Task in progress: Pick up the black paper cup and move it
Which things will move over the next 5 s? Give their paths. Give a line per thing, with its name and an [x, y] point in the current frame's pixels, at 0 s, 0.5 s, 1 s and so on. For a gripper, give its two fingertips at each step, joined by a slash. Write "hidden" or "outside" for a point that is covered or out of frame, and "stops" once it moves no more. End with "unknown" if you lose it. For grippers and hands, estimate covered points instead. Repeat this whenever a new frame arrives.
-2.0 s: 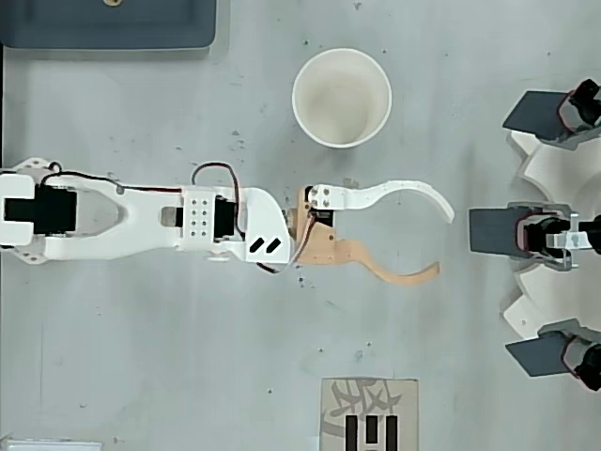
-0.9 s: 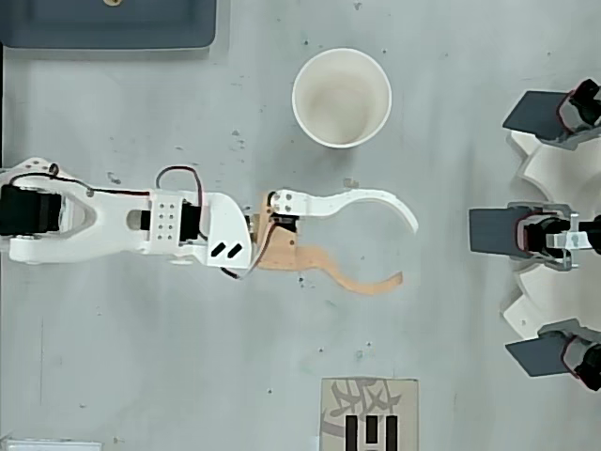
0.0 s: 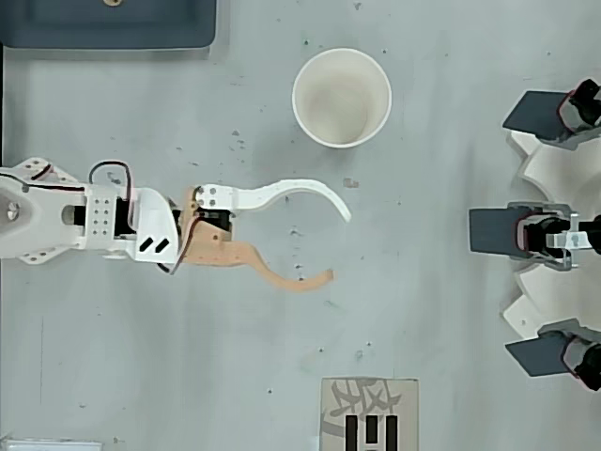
gripper: [308, 239]/[309, 223] [282, 231]/[283, 201] [273, 203]/[271, 162] [271, 177]/[261, 116] [295, 157]/[281, 93] [315, 138]/[298, 74] [336, 131]/[319, 69] [350, 124]/[332, 62] [355, 118]/[338, 59] [356, 114]/[340, 62] [357, 115]/[347, 83]

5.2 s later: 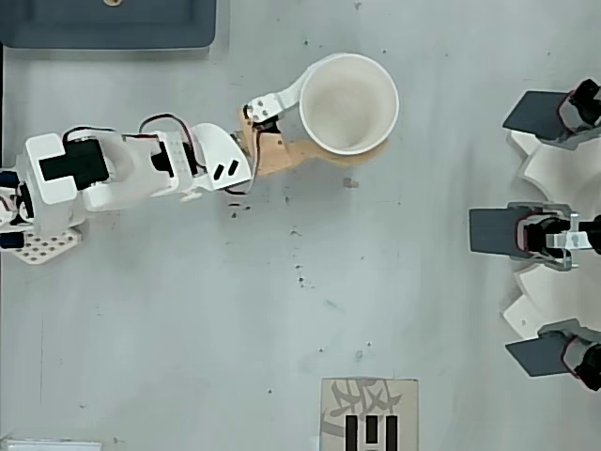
paper cup with white interior: [349, 104] [345, 110] [332, 113] [309, 117] [287, 129] [274, 156] [279, 189] [304, 221] [352, 224] [384, 225] [403, 225]
gripper: [356, 115]/[349, 93] [355, 115]/[352, 103] [340, 118]/[337, 107] [319, 122]/[315, 111] [296, 131]/[292, 120] [284, 163]/[281, 150] [288, 199]/[287, 183] [312, 227]/[312, 209] [356, 228]/[356, 210] [388, 230]/[389, 212] [408, 230]/[408, 213]

